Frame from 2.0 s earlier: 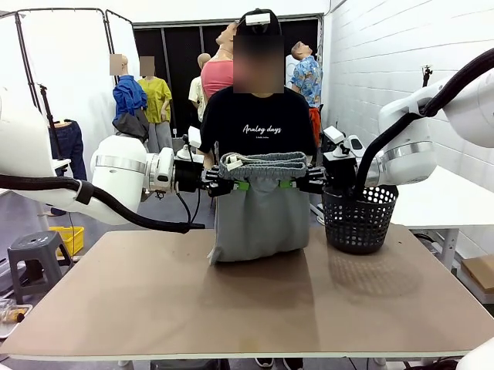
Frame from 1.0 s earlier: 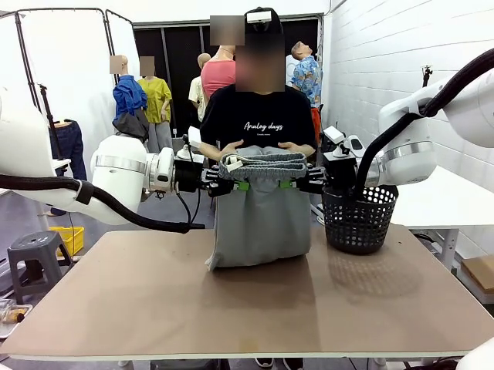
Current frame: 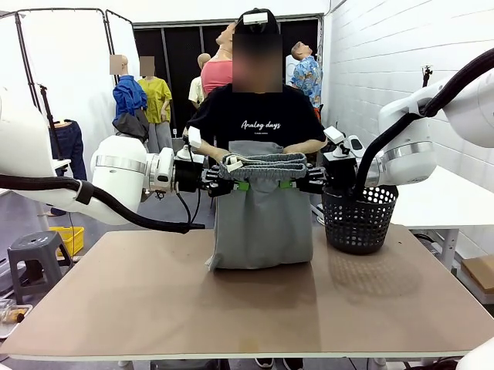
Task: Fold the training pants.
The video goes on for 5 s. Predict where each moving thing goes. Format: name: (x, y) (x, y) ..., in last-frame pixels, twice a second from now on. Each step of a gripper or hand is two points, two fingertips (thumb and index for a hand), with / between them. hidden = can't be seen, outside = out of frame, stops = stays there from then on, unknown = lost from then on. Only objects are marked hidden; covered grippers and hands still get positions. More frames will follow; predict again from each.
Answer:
hand on the left: (235, 156)/(239, 163) (249, 153)/(242, 159) (252, 153)/(248, 157) (255, 136)/(259, 138) (237, 125)/(245, 132) (222, 127)/(230, 137) (220, 143)/(228, 153) (221, 148)/(228, 157) (225, 146)/(234, 152) (245, 148)/(262, 161) (259, 152)/(275, 168)
hand on the right: (283, 152)/(280, 160) (274, 151)/(281, 158) (284, 151)/(286, 157) (293, 138)/(289, 138) (298, 128)/(289, 136) (294, 127)/(286, 139) (293, 145)/(285, 157) (278, 163)/(273, 185) (275, 155)/(267, 167) (266, 142)/(270, 168) (278, 145)/(277, 163)

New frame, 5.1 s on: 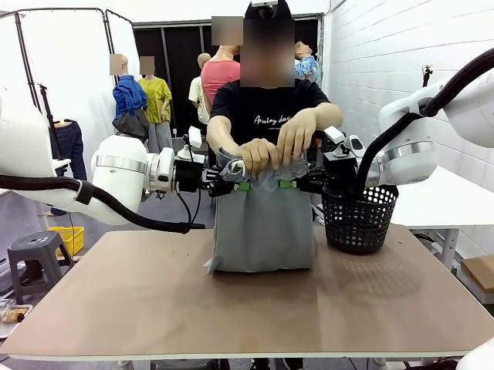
hand on the right: (282, 146)/(279, 162) (354, 106)/(364, 100) outside outside (314, 216)/(316, 225) stops
robot's left gripper: (250, 186)/(250, 185) (250, 186)/(250, 185) (250, 186)/(250, 185) (250, 186)/(250, 185) (250, 186)/(250, 185) (249, 190)/(249, 182) (246, 194)/(245, 179) (243, 194)/(243, 178) (237, 194)/(233, 178) (231, 189)/(224, 173) (230, 188)/(221, 172)
robot's right gripper: (279, 183)/(279, 184) (279, 183)/(279, 184) (279, 183)/(279, 184) (279, 183)/(279, 184) (279, 183)/(279, 184) (279, 180)/(282, 188) (282, 177)/(288, 190) (284, 177)/(289, 190) (291, 175)/(295, 189) (297, 172)/(299, 186) (296, 174)/(298, 188)

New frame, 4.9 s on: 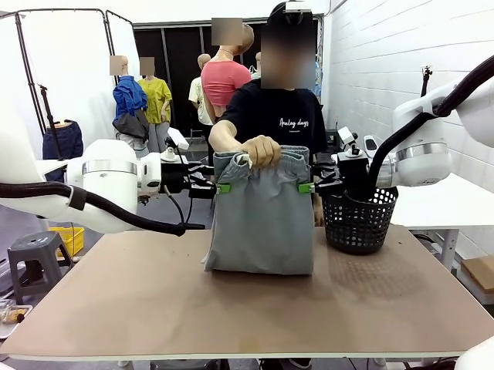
robot's left gripper: (229, 187)/(220, 171) (234, 194)/(227, 177) (238, 197)/(232, 179) (242, 198)/(236, 181) (247, 199)/(242, 182) (252, 197)/(246, 181) (254, 197)/(247, 181) (255, 193)/(251, 182) (251, 184)/(249, 181) (250, 187)/(250, 186) (250, 187)/(250, 186)
robot's right gripper: (297, 174)/(298, 187) (292, 177)/(295, 190) (288, 182)/(294, 194) (288, 182)/(293, 194) (279, 183)/(285, 195) (278, 185)/(283, 197) (274, 184)/(278, 195) (271, 181)/(273, 188) (272, 184)/(273, 185) stops

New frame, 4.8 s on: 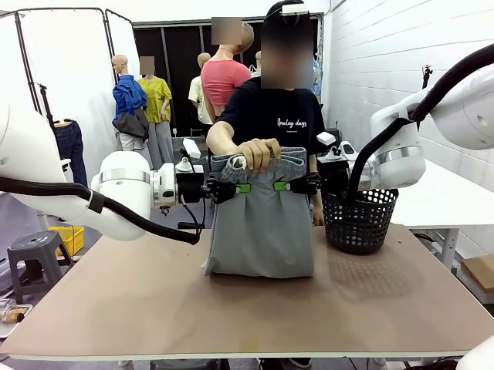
black perforated basket: (360, 217) (360, 217) (360, 217) (360, 217) (360, 217) (360, 217) (360, 217) (360, 217) (360, 217) (359, 207) (359, 196)

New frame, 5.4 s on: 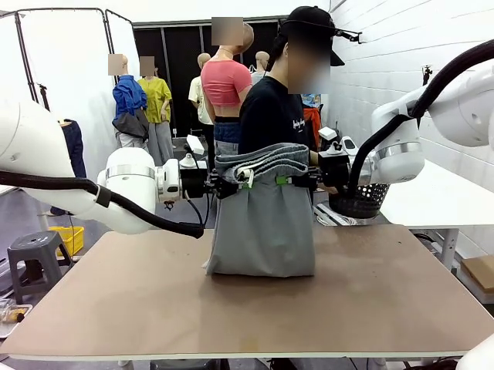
gray training pants: (262, 213) (260, 201) (257, 188) (255, 171) (254, 167) (255, 180) (257, 196) (259, 217) (258, 223) (257, 229) (256, 235)
black perforated basket: (359, 187) (378, 172) (396, 162) (404, 168) stops
hand on the left: (338, 181)/(345, 190) (375, 165)/(381, 171) (404, 152)/(413, 156) (407, 150)/(423, 162) (383, 170)/(393, 181) (339, 203)/(342, 211) (326, 216)/(331, 225) (318, 224)/(316, 233) outside outside outside
robot's left gripper: (252, 183)/(252, 182) (251, 166)/(250, 165) (250, 142)/(249, 141) (249, 121)/(248, 120) (248, 108)/(247, 107) (253, 128)/(253, 127) (250, 158)/(250, 158) (249, 193)/(249, 192) (248, 201)/(248, 200) (248, 205)/(248, 205) (246, 220)/(246, 220)
robot's right gripper: (275, 179)/(276, 180) (273, 164)/(273, 165) (271, 141)/(271, 142) (269, 120)/(269, 121) (268, 109)/(268, 110) (272, 134)/(272, 135) (273, 160)/(273, 160) (275, 194)/(276, 194) (273, 200)/(274, 200) (274, 204)/(274, 204) (273, 221)/(273, 220)

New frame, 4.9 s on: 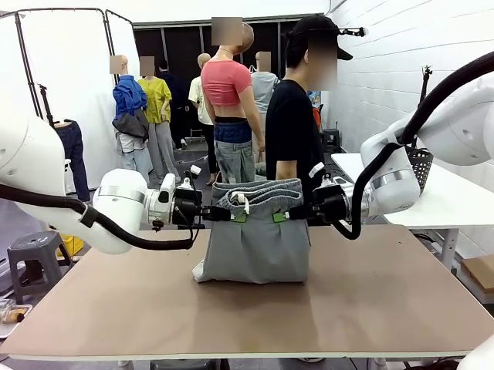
gray training pants: (256, 234) (255, 243) (255, 251) (255, 252) (254, 253) stops
robot's left gripper: (246, 217)/(246, 217) (244, 231)/(244, 232) (241, 237)/(241, 238) (242, 238)/(242, 239) (243, 237)/(243, 238) (244, 236)/(244, 237) (244, 233)/(244, 234) (243, 236)/(243, 237) (244, 242)/(243, 243) stops
robot's right gripper: (273, 218)/(273, 217) (272, 231)/(272, 230) (267, 234)/(267, 233) (266, 235)/(266, 233) (267, 237)/(267, 235) (267, 235)/(267, 234) (266, 232)/(266, 231) (265, 234)/(265, 233) (266, 239)/(265, 238) stops

